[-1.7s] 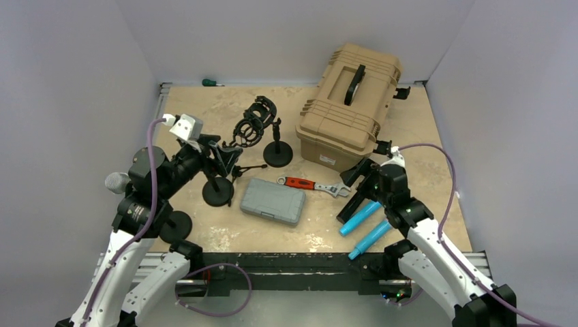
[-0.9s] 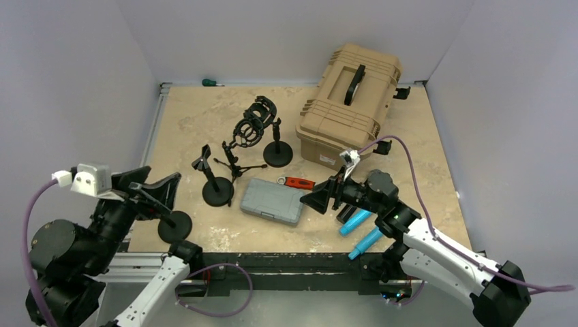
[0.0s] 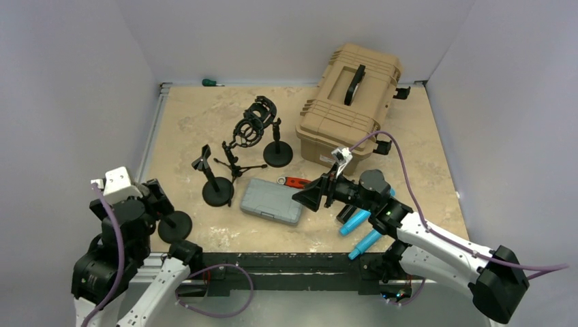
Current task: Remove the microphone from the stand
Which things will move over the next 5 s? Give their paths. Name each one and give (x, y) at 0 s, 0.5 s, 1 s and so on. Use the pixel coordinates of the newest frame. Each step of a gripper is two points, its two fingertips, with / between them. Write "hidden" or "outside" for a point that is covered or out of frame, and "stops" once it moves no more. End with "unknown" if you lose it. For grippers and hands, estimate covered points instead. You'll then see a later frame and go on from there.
silver microphone: (134, 189) (134, 189) (135, 189) (132, 190) hidden (147, 195) (150, 195) (156, 196) (165, 200) stops
black round-base microphone stand with ring clip: (168, 216) (168, 216) (172, 220) (179, 218) (177, 218) (177, 222) (178, 222) (181, 223) (188, 226) (192, 229) (194, 228)
robot's left gripper: (125, 203)/(160, 191) (126, 186)/(151, 173) (131, 181)/(141, 174) (127, 191)/(135, 181) (133, 200)/(157, 175) (122, 212)/(151, 197) (96, 227)/(125, 213) (99, 227)/(129, 213) (123, 218)/(155, 208) (144, 197)/(179, 196) (164, 182)/(183, 185)
robot's right gripper: (293, 196)/(303, 186) (291, 197)/(302, 187) (268, 207)/(281, 195) (225, 224)/(241, 205) (195, 227)/(216, 202) (162, 236)/(189, 211) (149, 228)/(182, 210) (171, 223)/(197, 206) (186, 226)/(209, 203) (185, 227)/(197, 196) (175, 230)/(186, 200)

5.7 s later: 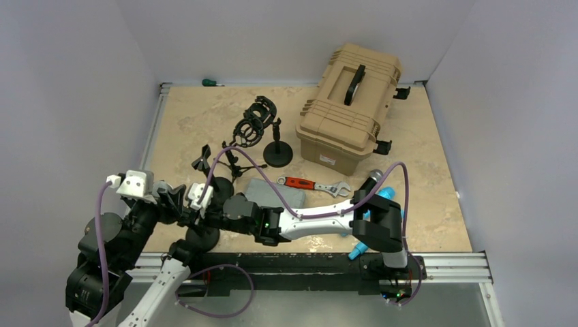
silver microphone: (167, 196) (155, 197) (121, 202) (102, 211) (123, 213) (143, 211) (190, 203) (247, 198) (255, 202) (305, 180) (379, 169)
robot's left gripper: (167, 181)/(184, 184) (148, 181)/(166, 181) (82, 180)/(103, 173) (54, 195)/(72, 188) (85, 192)/(101, 187) (100, 188)/(116, 184) (177, 168)/(191, 170) (256, 169)/(263, 172) (254, 172)/(261, 177) (221, 171)/(241, 179) (215, 176)/(236, 183)
robot's right gripper: (180, 218)/(183, 210) (179, 220)/(185, 207) (178, 221)/(185, 205) (179, 220)/(186, 204) (188, 221)/(196, 206) (194, 225)/(210, 195) (253, 224)/(270, 200) (257, 219)/(269, 196) (244, 224)/(248, 218) (291, 190)/(298, 187) (361, 177)/(368, 181)

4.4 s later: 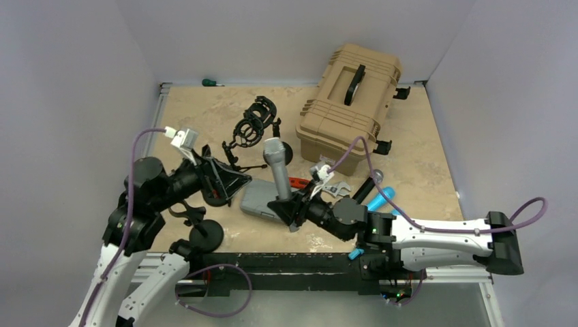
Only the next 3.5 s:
silver microphone: (281, 182) (372, 175) (399, 153) (413, 150) (411, 146) (404, 150) (386, 139) (379, 129)
robot's left gripper: (232, 168)/(250, 176) (215, 175)/(236, 182) (213, 182)/(233, 188) (210, 184)/(230, 192) (210, 187)/(229, 194) (210, 187)/(230, 195) (207, 187)/(227, 195) (182, 178)/(200, 196)
robot's right gripper: (269, 201)/(275, 197) (353, 179)/(359, 183) (382, 158)/(389, 164) (400, 154)/(405, 160) (399, 152)/(405, 157) (395, 148)/(409, 159) (406, 122)/(426, 135) (415, 95)/(449, 94)

